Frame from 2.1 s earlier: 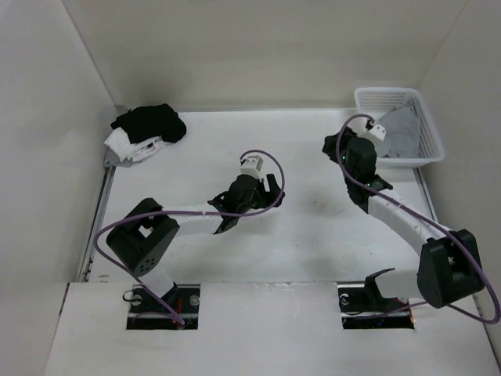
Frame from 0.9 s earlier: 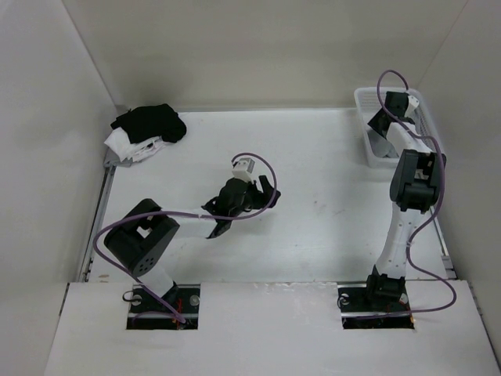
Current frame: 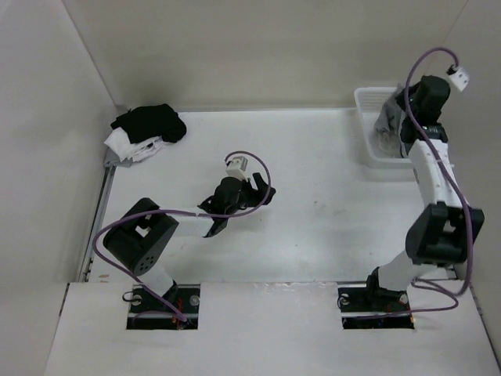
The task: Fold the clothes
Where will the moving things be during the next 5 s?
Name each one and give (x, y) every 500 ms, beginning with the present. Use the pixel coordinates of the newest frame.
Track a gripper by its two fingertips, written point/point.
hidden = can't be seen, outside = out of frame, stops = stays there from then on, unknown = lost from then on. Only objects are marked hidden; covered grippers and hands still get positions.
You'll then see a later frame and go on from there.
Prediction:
gray tank top: (394, 119) (334, 135) (246, 234) (231, 239) (242, 211) (252, 183) (253, 177) (254, 172) stops
robot's left gripper: (257, 190)/(274, 190) (225, 179)/(239, 171) (177, 178)/(189, 165) (185, 197)/(200, 185) (196, 198)/(211, 188) (198, 196)/(213, 186) (195, 199)/(208, 190) (186, 221)/(197, 214) (191, 217)/(196, 213) (194, 218)/(196, 217) (193, 210)/(195, 209)
robot's right gripper: (405, 89)/(405, 89) (377, 30)/(377, 30) (222, 173)/(226, 173) (271, 195)/(275, 195) (282, 240)/(291, 241) (277, 151)/(277, 152) (282, 174)/(282, 174) (299, 194)/(305, 196) stops

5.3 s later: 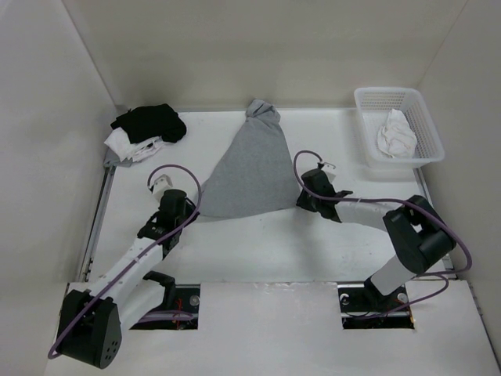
gray tank top: (254, 172) (261, 164) (265, 161) (262, 172) (261, 98) (251, 91) (252, 145) (258, 151) (253, 151) (251, 118) (245, 141)
robot's left gripper: (192, 208)/(193, 207) (193, 202)/(195, 201) (158, 120)/(159, 119) (139, 88)/(142, 87) (168, 83)/(170, 81) (142, 38)/(144, 36) (172, 141)/(174, 140) (132, 87)/(134, 86) (160, 77)/(162, 75) (132, 28)/(134, 27) (173, 119)/(175, 118)
robot's right gripper: (299, 201)/(303, 202) (307, 198)/(307, 198) (370, 122)/(370, 122) (367, 73)/(367, 73) (317, 69)/(317, 69) (345, 10)/(345, 10) (322, 141)/(322, 141) (388, 74)/(388, 74) (330, 60)/(330, 60) (344, 3)/(344, 3) (332, 111)/(332, 111)

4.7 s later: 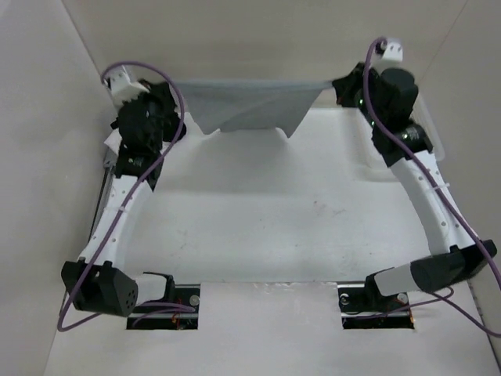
gray tank top: (250, 105) (242, 160) (237, 190) (239, 178) (239, 162) stops
robot's left gripper: (163, 82)/(166, 81) (166, 176)/(168, 175) (165, 219)/(167, 217) (170, 180)/(171, 178) (170, 132)/(171, 130) (182, 141)/(187, 136) (178, 197)/(187, 187) (188, 194)/(192, 188) (187, 193)/(188, 190) (186, 192)/(187, 190) (183, 183)/(184, 181)
robot's right gripper: (336, 79)/(336, 79) (316, 191)/(316, 191) (298, 248)/(298, 248) (298, 161)/(298, 161) (286, 115)/(286, 115) (287, 131)/(292, 134) (294, 177)/(303, 181) (292, 181)/(299, 185) (289, 182)/(294, 186) (290, 182)/(291, 183) (296, 180)/(296, 180)

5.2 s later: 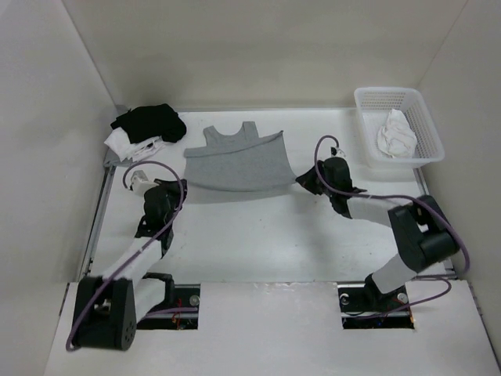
gray tank top: (238, 161) (241, 200) (250, 219) (252, 197) (251, 178) (251, 179) (251, 186) (251, 193) (251, 192) (251, 193) (270, 195)
robot's left gripper: (183, 181)/(184, 180) (161, 164)/(162, 163) (170, 177)/(171, 176) (192, 162)/(193, 161) (193, 155)/(194, 154) (194, 186)/(195, 185) (182, 203)/(186, 199) (214, 196)/(218, 193) (219, 180)/(222, 178) stops
robot's right gripper: (297, 179)/(297, 179) (321, 180)/(321, 180) (323, 177)/(323, 177) (304, 148)/(304, 148) (306, 146)/(306, 146) (314, 175)/(314, 175) (307, 197)/(316, 202) (297, 189)/(305, 194) (296, 187)/(297, 188) (303, 190)/(303, 190) (297, 167)/(297, 167)

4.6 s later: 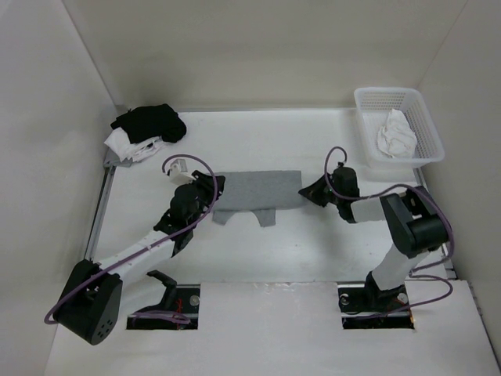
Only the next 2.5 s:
gray tank top: (251, 193) (272, 195) (267, 196) (261, 197) stops
robot's left gripper: (220, 179)/(223, 176) (221, 179)/(224, 177) (206, 184)/(209, 181) (203, 190)/(209, 185) (213, 193)/(224, 186) (203, 203)/(217, 194)
robot's right gripper: (300, 191)/(300, 191) (305, 168)/(305, 168) (248, 181)/(249, 181) (236, 191)/(242, 191) (319, 180)/(329, 185) (316, 176)/(330, 185)

